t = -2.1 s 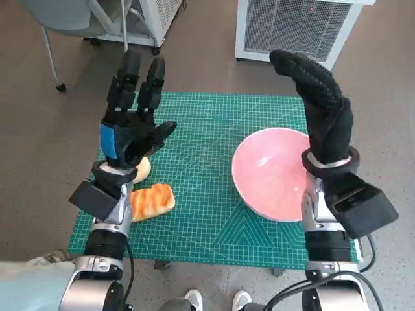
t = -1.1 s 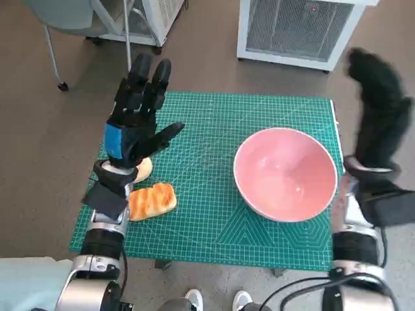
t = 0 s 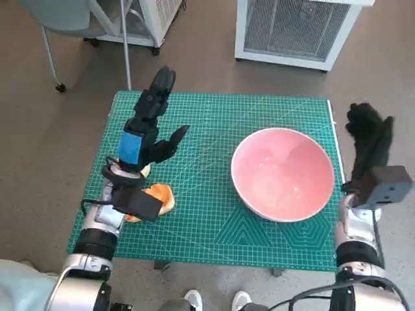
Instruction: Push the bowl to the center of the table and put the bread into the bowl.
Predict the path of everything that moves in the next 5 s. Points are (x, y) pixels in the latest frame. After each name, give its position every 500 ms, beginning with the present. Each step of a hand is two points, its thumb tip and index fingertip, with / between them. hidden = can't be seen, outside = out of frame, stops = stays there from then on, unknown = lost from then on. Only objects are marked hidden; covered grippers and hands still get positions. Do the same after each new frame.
pink bowl: (283, 175) (267, 169) (259, 164) (249, 158) (241, 157) stops
left: (187, 127)/(172, 73) (185, 127)/(171, 74) (180, 125)/(168, 74) (178, 123)/(165, 73) (175, 122)/(162, 73) (173, 123)/(161, 73) (173, 125)/(160, 73) (169, 126)/(160, 73) (169, 126)/(161, 72) (157, 144)/(150, 87) (145, 173)/(140, 114)
right: (390, 119)/(363, 106) (355, 123)/(331, 115) (336, 124)/(312, 118) (321, 113)/(297, 110) (312, 106)/(288, 104) (317, 97)/(284, 88) (329, 87)/(283, 65) (324, 98)/(267, 67) (325, 103)/(267, 70) stops

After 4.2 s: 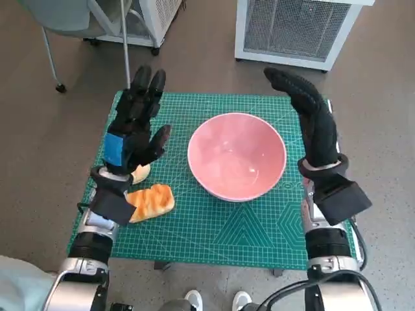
rectangular bread loaf: (148, 202) (148, 202) (148, 202) (148, 202) (148, 202) (147, 201) (147, 200) (148, 203) (155, 210) (177, 177) (230, 159)
round bread bun: (133, 167) (133, 167) (133, 167) (133, 167) (133, 167) (128, 164) (122, 161) (118, 158) stops
left: (169, 126)/(161, 72) (150, 155)/(142, 97) (144, 185)/(143, 125) (153, 207)/(159, 149) (159, 214)/(166, 162) (157, 215)/(167, 169) (153, 217)/(167, 175) (152, 221)/(169, 184) (165, 228)/(181, 193) (187, 199)/(206, 157) (235, 185)/(261, 140)
right: (325, 105)/(267, 71) (325, 104)/(266, 69) (325, 104)/(267, 68) (326, 102)/(268, 66) (328, 102)/(270, 66) (330, 101)/(273, 65) (333, 101)/(276, 65) (335, 100)/(278, 64) stops

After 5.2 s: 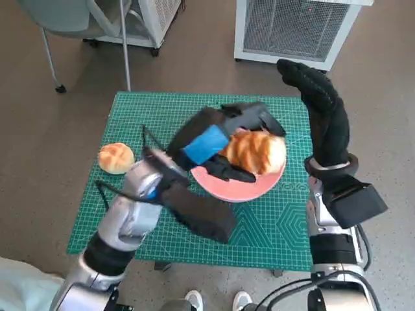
rectangular bread loaf: (251, 152) (252, 161) (244, 157) (240, 158) (239, 157) (240, 155) stops
left: (254, 179)/(283, 133) (250, 181)/(281, 146) (239, 178)/(264, 134) (211, 176)/(236, 113) (180, 176)/(203, 107) (147, 178)/(167, 112) (114, 180)/(132, 117) (99, 182)/(123, 126) (98, 184)/(128, 132) (101, 183)/(128, 130) (105, 180)/(131, 134)
right: (339, 100)/(280, 62) (341, 100)/(281, 62) (344, 102)/(283, 64) (342, 102)/(282, 64) (342, 103)/(282, 64) (342, 103)/(282, 65) (342, 104)/(282, 66) (343, 104)/(282, 66) stops

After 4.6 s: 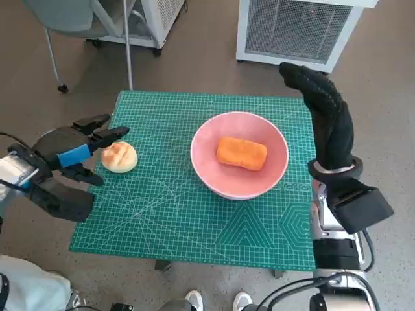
round bread bun: (119, 157) (119, 157) (119, 157) (119, 162) (123, 161) (136, 141) (155, 111) (183, 122) (214, 143) (224, 163) (226, 170)
left: (102, 183)/(128, 130) (105, 179)/(132, 135) (109, 176)/(136, 140) (116, 176)/(139, 150) (122, 175)/(143, 155) (134, 157)/(156, 138) (151, 132)/(175, 111) (177, 140)/(204, 123) (205, 157)/(236, 144) (216, 164)/(255, 142) (217, 163)/(262, 121)
right: (344, 103)/(283, 65) (346, 105)/(285, 67) (349, 107)/(287, 68) (351, 108)/(289, 68) (352, 108)/(290, 68) (351, 107)/(289, 68) (350, 107)/(288, 69) (352, 107)/(290, 68) (356, 107)/(293, 67) (359, 106)/(295, 65) (361, 104)/(297, 63)

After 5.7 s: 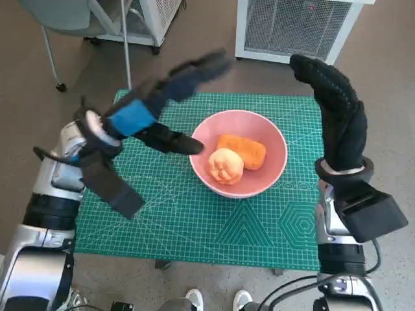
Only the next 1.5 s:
left: (202, 148)/(231, 63) (175, 147)/(190, 65) (161, 149)/(167, 70) (163, 157)/(169, 80)
right: (361, 102)/(293, 58) (353, 105)/(284, 59) (347, 108)/(278, 61) (344, 111)/(275, 64)

